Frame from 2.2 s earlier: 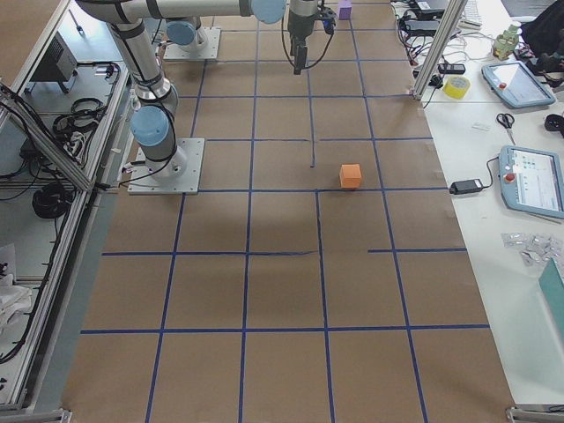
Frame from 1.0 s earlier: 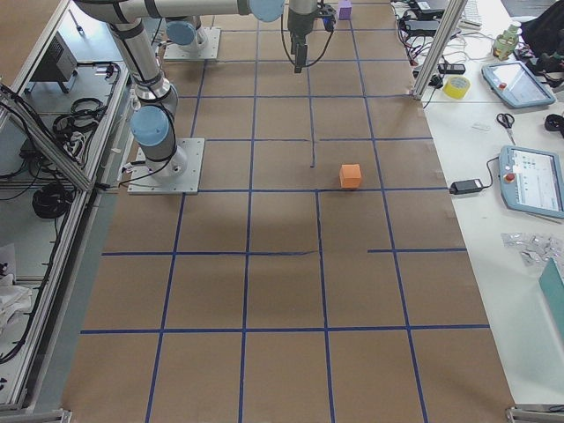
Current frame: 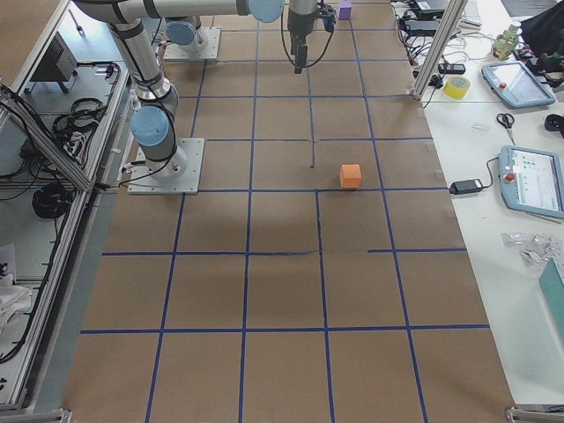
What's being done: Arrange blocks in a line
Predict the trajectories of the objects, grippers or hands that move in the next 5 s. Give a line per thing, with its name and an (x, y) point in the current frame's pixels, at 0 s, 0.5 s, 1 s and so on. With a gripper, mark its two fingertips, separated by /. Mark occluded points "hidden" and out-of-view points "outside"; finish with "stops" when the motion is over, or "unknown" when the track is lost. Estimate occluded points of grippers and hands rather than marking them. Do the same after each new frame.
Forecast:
orange block: (351, 176) (351, 176) (351, 176) (351, 176) (351, 176) (351, 176) (351, 176) (351, 169) (352, 157) (351, 142) (345, 110)
robot's right gripper: (294, 56)/(298, 74) (307, 74)/(308, 93) (326, 109)/(325, 129) (346, 141)/(346, 160) (358, 156)/(363, 175) (355, 158)/(362, 177) (352, 166)/(358, 185) (351, 169)/(356, 187) (356, 166)/(359, 178) (353, 130)/(354, 142) (347, 101)/(347, 111)

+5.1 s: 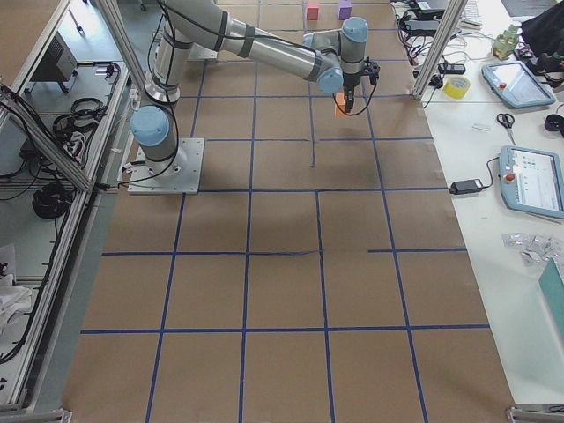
orange block: (344, 105) (344, 96) (344, 87) stops
robot's left gripper: outside outside outside outside outside outside outside outside outside outside (334, 8)/(337, 18)
robot's right gripper: (347, 97)/(348, 107) (347, 88)/(349, 97) (346, 82)/(348, 91) (346, 82)/(347, 91) (346, 80)/(348, 92) (348, 70)/(350, 85) (353, 59)/(357, 74) (348, 63)/(354, 79) (344, 68)/(350, 85) (324, 66)/(329, 83) (321, 67)/(326, 84)

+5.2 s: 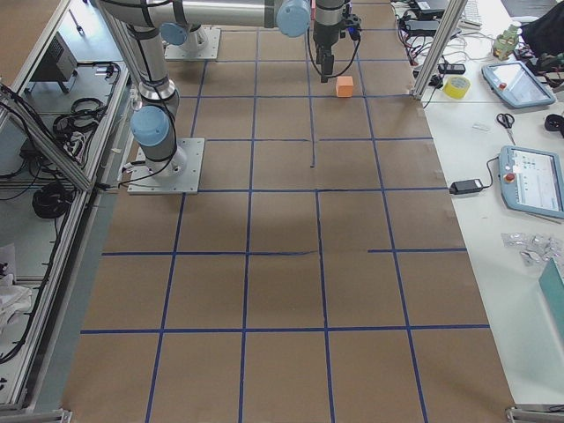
orange block: (345, 86) (345, 87) (345, 87) (345, 87) (352, 53) (350, 21) (347, 5) hidden hidden hidden hidden
robot's left gripper: (339, 30)/(343, 40) (341, 65)/(346, 75) (342, 80)/(347, 91) (345, 84)/(348, 91) (352, 51)/(355, 57) (351, 15)/(353, 22) outside/(344, 6) outside/(339, 1) outside/(336, 2) (333, 1)/(334, 6) (330, 5)/(331, 10)
robot's right gripper: (319, 65)/(324, 82) (313, 64)/(317, 81) (306, 65)/(310, 82) (303, 63)/(307, 81) (305, 63)/(309, 80) stops

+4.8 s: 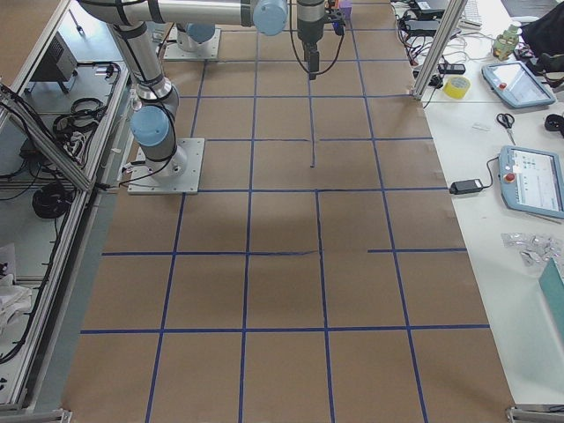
robot's left gripper: (331, 3)/(332, 8) (330, 7)/(331, 13) (329, 8)/(330, 13) (329, 8)/(330, 14) (329, 9)/(330, 14) (329, 8)/(330, 15) (330, 5)/(330, 13) outside/(331, 4) outside outside outside

